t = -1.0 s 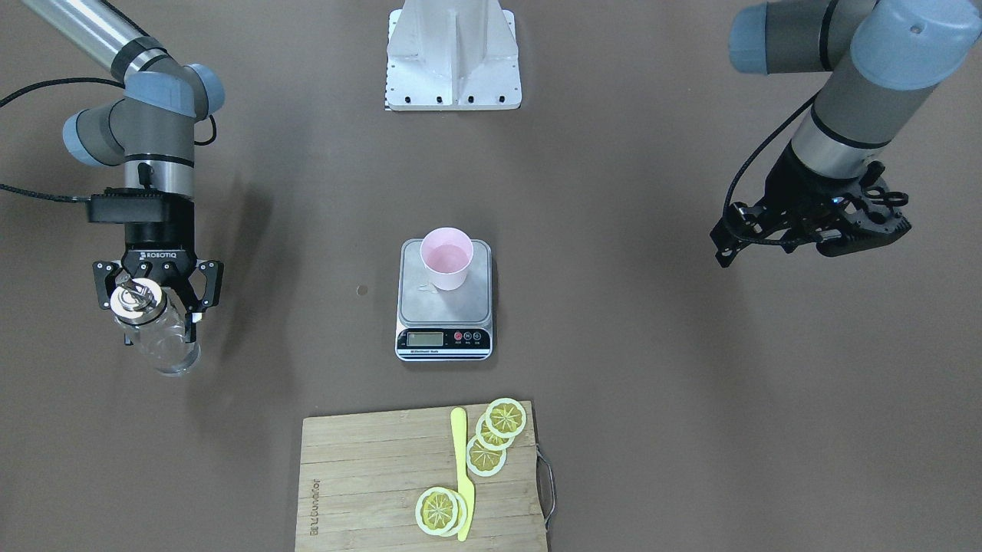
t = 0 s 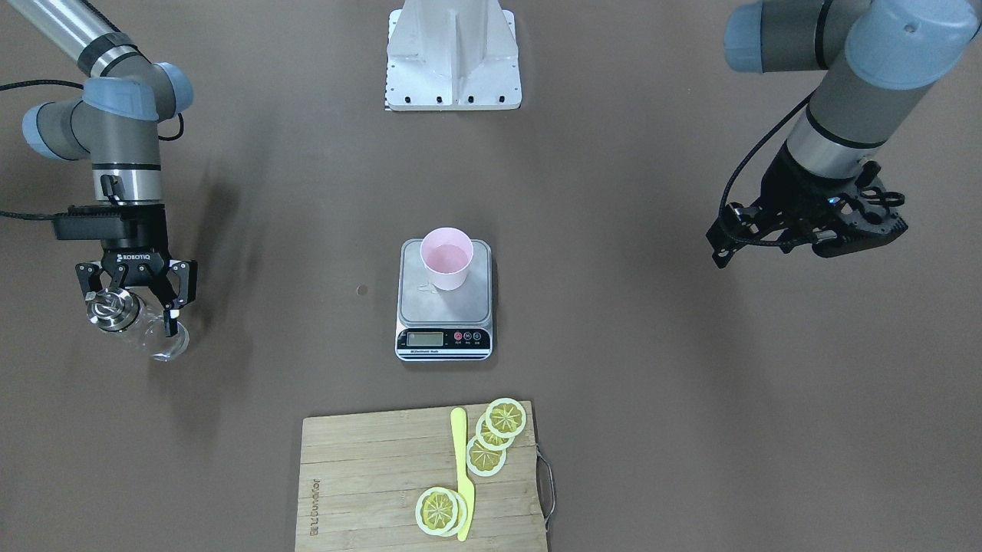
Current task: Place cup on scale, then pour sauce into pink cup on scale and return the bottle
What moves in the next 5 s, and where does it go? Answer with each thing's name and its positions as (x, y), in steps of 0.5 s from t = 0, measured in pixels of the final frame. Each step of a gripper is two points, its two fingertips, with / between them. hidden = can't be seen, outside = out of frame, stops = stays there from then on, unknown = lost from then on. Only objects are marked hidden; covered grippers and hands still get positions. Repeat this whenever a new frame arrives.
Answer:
robot's right gripper: (169, 334)/(123, 335) (167, 335)/(123, 336) (160, 337)/(115, 337) (162, 337)/(117, 337) (163, 337)/(116, 338) (164, 336)/(116, 337) (172, 331)/(109, 333) (167, 326)/(100, 327) (145, 298)/(78, 298) (139, 242)/(74, 246) (108, 209)/(41, 216)

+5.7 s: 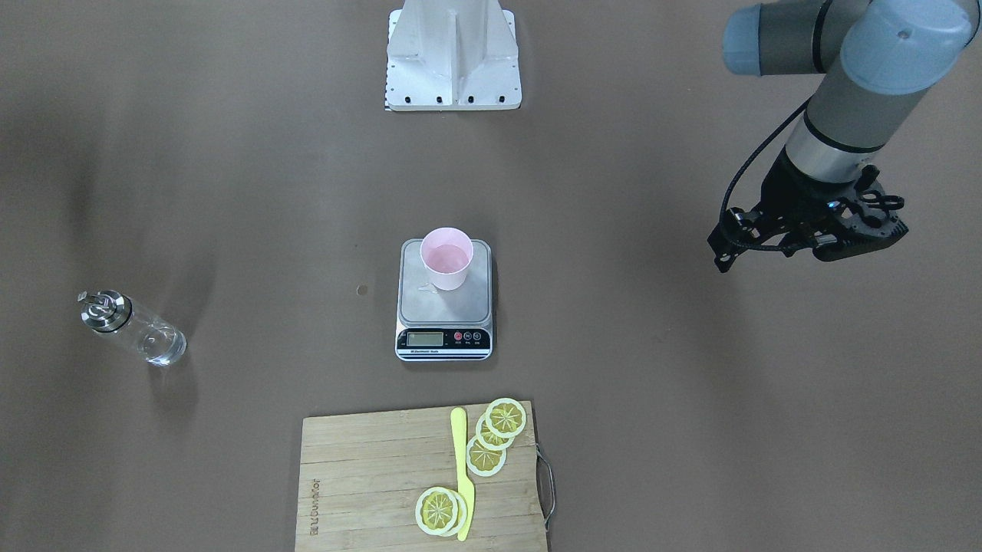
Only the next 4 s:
robot's left gripper: (782, 253)/(722, 267) (850, 281)/(783, 291) outside/(960, 308) outside outside outside outside outside outside

